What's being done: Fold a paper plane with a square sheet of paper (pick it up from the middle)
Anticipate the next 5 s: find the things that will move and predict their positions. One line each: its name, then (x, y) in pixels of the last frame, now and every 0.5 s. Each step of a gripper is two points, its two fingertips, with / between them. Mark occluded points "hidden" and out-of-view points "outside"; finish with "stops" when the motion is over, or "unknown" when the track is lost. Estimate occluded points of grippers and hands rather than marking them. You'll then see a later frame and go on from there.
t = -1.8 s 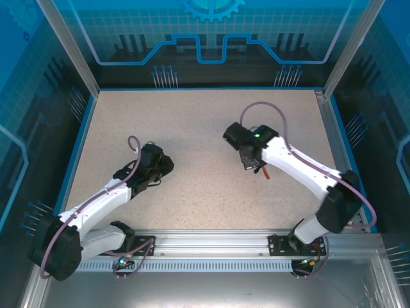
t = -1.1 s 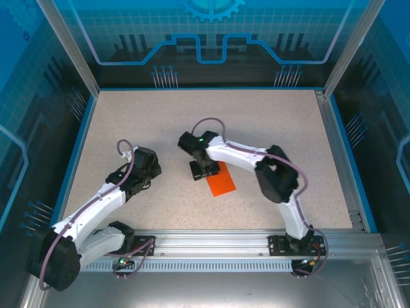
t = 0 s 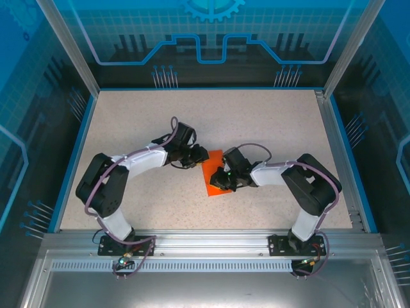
robot's right gripper: (211, 184)/(213, 185) (216, 176)/(220, 178) (226, 188)/(231, 191) (226, 189)/(232, 191) (223, 185)/(229, 188) (223, 181)/(231, 185) (224, 184)/(231, 187) (217, 180)/(224, 183) (221, 184)/(229, 187) (220, 186)/(228, 189) (211, 175)/(222, 179)

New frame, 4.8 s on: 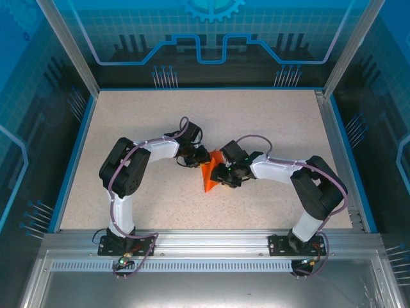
robot's left gripper: (206, 164)/(209, 162) (206, 164)/(209, 162) (206, 164)/(209, 162) (206, 164)/(209, 163) (204, 160)/(209, 158) (202, 157)/(208, 154) (205, 176)/(215, 176) (195, 178)/(212, 182) (209, 181)/(222, 189) (218, 192)/(229, 206) (219, 189)/(223, 195)
robot's right gripper: (214, 179)/(223, 183) (209, 173)/(220, 177) (214, 177)/(224, 181) (217, 166)/(221, 167) (219, 168)/(219, 168) (221, 169)/(222, 170) stops

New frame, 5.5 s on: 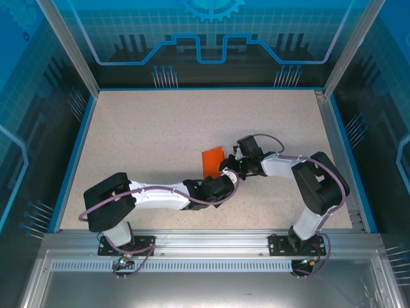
robot's left gripper: (220, 186)/(220, 187) (215, 182)/(215, 182) (213, 180)/(213, 180) (210, 180)/(210, 180) (210, 179)/(210, 179) (207, 177)/(207, 177) (205, 176)/(205, 176) stops
robot's right gripper: (219, 171)/(222, 173) (227, 166)/(232, 169) (220, 156)/(222, 156) (216, 158)/(217, 159) (218, 161)/(219, 162) stops

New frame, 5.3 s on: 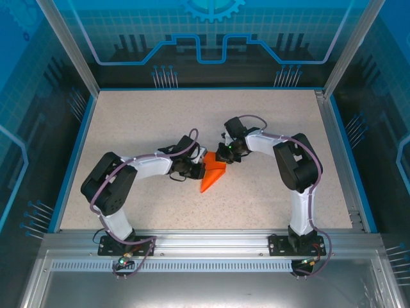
robot's right gripper: (217, 161)/(219, 162) (217, 161)/(219, 162) (217, 161)/(219, 162) (217, 161)/(219, 162) (217, 161)/(219, 162) (216, 161)/(219, 162) (227, 155)/(227, 155) (208, 185)/(208, 185) (205, 188)/(205, 188) stops

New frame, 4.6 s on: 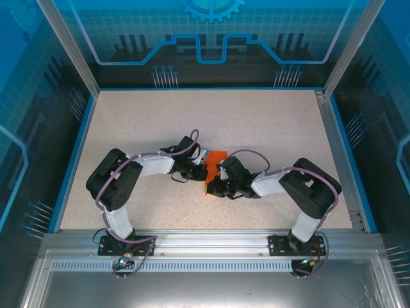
robot's right gripper: (207, 191)/(207, 191) (205, 190)/(205, 190) (204, 193)/(204, 193) (210, 182)/(210, 182) (210, 186)/(210, 186) (214, 179)/(214, 179) (215, 180)/(215, 180) (220, 173)/(220, 173) (220, 176)/(220, 176) (225, 170)/(225, 170) (227, 171)/(227, 171)

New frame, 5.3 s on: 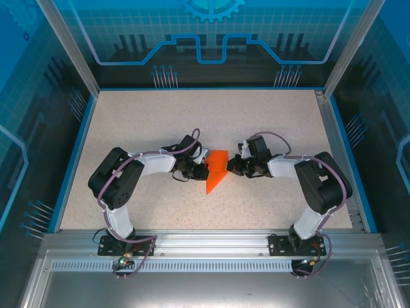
robot's left gripper: (207, 178)/(207, 178) (207, 178)/(207, 178) (206, 178)/(207, 178) (205, 170)/(209, 170) (216, 182)/(217, 182) (213, 189)/(213, 189) (206, 195)/(207, 195) (207, 185)/(209, 185) stops
robot's right gripper: (226, 169)/(226, 169) (227, 170)/(227, 170) (218, 174)/(218, 174) (219, 175)/(219, 175) (219, 174)/(219, 174) (219, 175)/(219, 175) (219, 175)/(219, 175) (219, 175)/(219, 175) (218, 172)/(218, 172) (217, 178)/(217, 178) (230, 169)/(230, 169)

